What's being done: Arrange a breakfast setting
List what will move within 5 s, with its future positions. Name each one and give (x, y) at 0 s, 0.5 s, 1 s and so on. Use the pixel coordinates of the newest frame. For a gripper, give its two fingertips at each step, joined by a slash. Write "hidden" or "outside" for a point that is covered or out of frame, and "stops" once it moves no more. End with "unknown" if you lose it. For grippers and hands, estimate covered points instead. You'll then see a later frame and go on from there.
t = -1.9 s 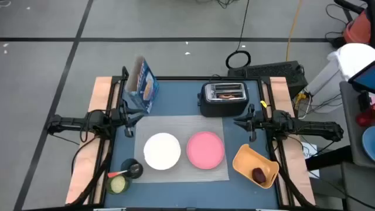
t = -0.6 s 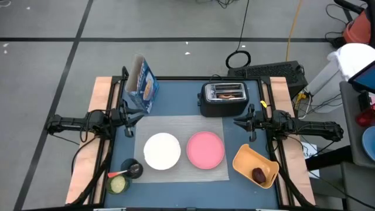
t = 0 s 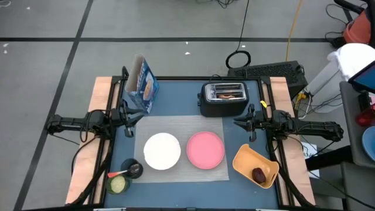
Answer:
robot's left gripper: (143, 110)/(144, 115) (143, 110)/(144, 115) (143, 110)/(144, 115) (142, 109)/(144, 116) (141, 103)/(144, 117) (130, 96)/(134, 109) (119, 83)/(128, 93) (125, 87)/(135, 96) (127, 90)/(137, 98) (131, 95)/(140, 102) (134, 98)/(144, 104)

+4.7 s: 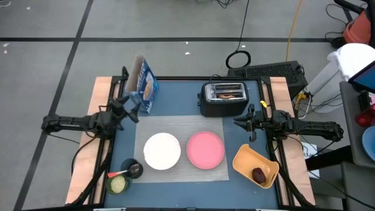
blue cereal box: (142, 86) (142, 86) (142, 86) (142, 86) (141, 87) (143, 85) (149, 82) (154, 83) (157, 87) stops
robot's left gripper: (132, 95)/(141, 102) (135, 98)/(145, 104) (136, 98)/(146, 103) (135, 97)/(146, 102) (137, 98)/(144, 100) (139, 95)/(145, 97) (145, 94)/(150, 98) (148, 96)/(152, 100) stops
robot's right gripper: (233, 123)/(233, 121) (233, 123)/(233, 121) (233, 123)/(233, 121) (233, 123)/(233, 121) (233, 123)/(233, 121) (233, 123)/(233, 121) (233, 123)/(233, 121) (235, 120)/(235, 117) (238, 117)/(237, 107) (236, 116)/(235, 107) (231, 117)/(231, 107)

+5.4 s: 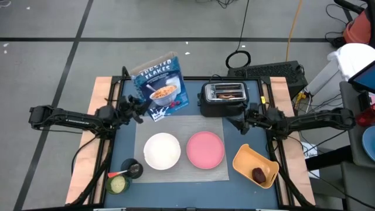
blue cereal box: (160, 87) (163, 85) (179, 86) (186, 85) (189, 85) (190, 87) (190, 89) (187, 89) (186, 89) (186, 92) (187, 95)
robot's left gripper: (150, 96)/(151, 100) (153, 95)/(154, 100) (167, 95)/(168, 101) (175, 96)/(176, 103) (176, 97)/(176, 103) (177, 99)/(178, 106) (178, 102)/(179, 109) (178, 106)/(179, 113) (178, 107)/(179, 115) (178, 109)/(179, 117) (179, 112)/(179, 120)
robot's right gripper: (226, 116)/(226, 107) (217, 120)/(217, 110) (206, 124)/(206, 113) (202, 126)/(200, 115) (198, 125)/(196, 112) (199, 124)/(197, 111) (200, 123)/(197, 110) (202, 119)/(200, 106) (201, 114)/(201, 101) (199, 115)/(199, 102) (202, 121)/(200, 107)

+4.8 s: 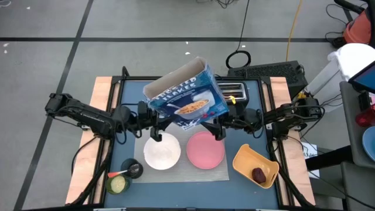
blue cereal box: (186, 94) (187, 96) (187, 98) (187, 99) (188, 102) (191, 107) (189, 113) (185, 125) (179, 138) stops
robot's left gripper: (179, 111)/(179, 119) (179, 112)/(179, 120) (180, 113)/(180, 120) (180, 111)/(180, 123) (176, 114)/(177, 126) (173, 115)/(174, 127) (171, 119)/(172, 131) (156, 125)/(158, 135) (150, 122)/(152, 131) (149, 124)/(151, 134) (149, 125)/(151, 134)
robot's right gripper: (201, 118)/(200, 105) (202, 120)/(200, 106) (202, 119)/(200, 108) (201, 121)/(199, 110) (206, 122)/(204, 110) (207, 124)/(206, 114) (208, 129)/(205, 119) (207, 136)/(204, 126) (207, 138)/(204, 128) (207, 137)/(204, 127) (206, 134)/(204, 125)

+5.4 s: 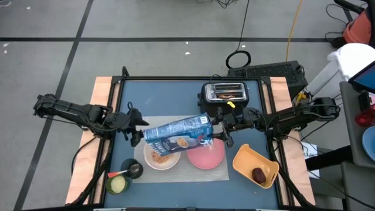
robot's left gripper: (149, 125)/(151, 134) (149, 125)/(151, 134) (149, 125)/(151, 134) (144, 133)/(146, 141) (148, 130)/(149, 140) (158, 131)/(159, 142) (158, 130)/(160, 141) stops

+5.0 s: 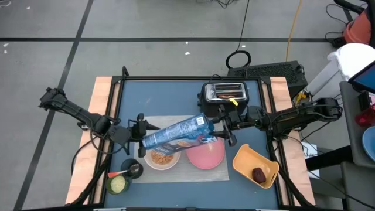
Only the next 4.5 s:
robot's left gripper: (160, 128)/(162, 140) (161, 129)/(161, 141) (160, 128)/(161, 139) (161, 126)/(162, 138) (160, 126)/(161, 138) (159, 126)/(161, 137) (159, 126)/(161, 137) (159, 127)/(160, 138) (161, 128)/(162, 133) (162, 129)/(162, 129)

